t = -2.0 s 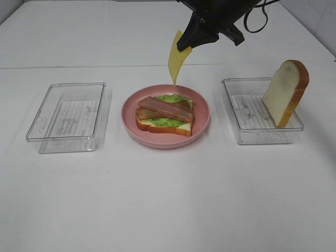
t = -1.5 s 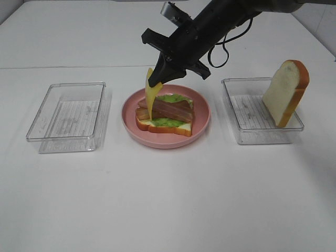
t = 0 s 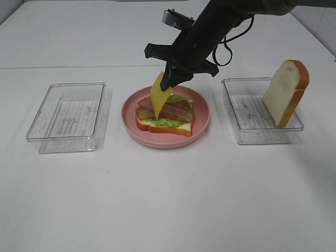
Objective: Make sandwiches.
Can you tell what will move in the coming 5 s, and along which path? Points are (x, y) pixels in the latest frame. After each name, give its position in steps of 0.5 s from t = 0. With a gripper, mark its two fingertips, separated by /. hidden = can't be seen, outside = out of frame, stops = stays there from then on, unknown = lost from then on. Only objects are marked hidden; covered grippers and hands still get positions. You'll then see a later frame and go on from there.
yellow cheese slice: (160, 95) (170, 100) (174, 107) stops
white bread slice: (286, 93) (286, 93) (286, 93) (286, 93) (286, 93) (286, 93) (285, 92) (281, 85) (240, 49) (179, 62) (157, 81)
black robot gripper: (163, 90)/(165, 88) (161, 88)/(186, 87) (183, 72)/(216, 70) (228, 47)/(264, 44) (277, 52)/(315, 54) (275, 75)/(309, 74) (278, 83)/(302, 76) (284, 76)/(296, 70) (247, 36)/(259, 34) (189, 51)/(200, 56) (168, 73)/(179, 80)

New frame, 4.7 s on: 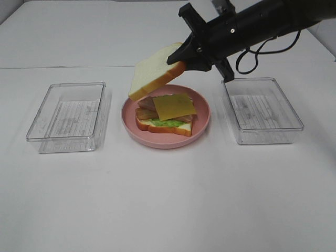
white bread slice: (157, 72) (157, 86) (158, 98) (162, 103) stops
black robot gripper: (169, 63)/(179, 69) (168, 78)/(179, 85) (168, 91)/(182, 101) (176, 101)/(201, 116) (217, 113)/(249, 116) (243, 118)/(279, 115) outside outside outside outside outside

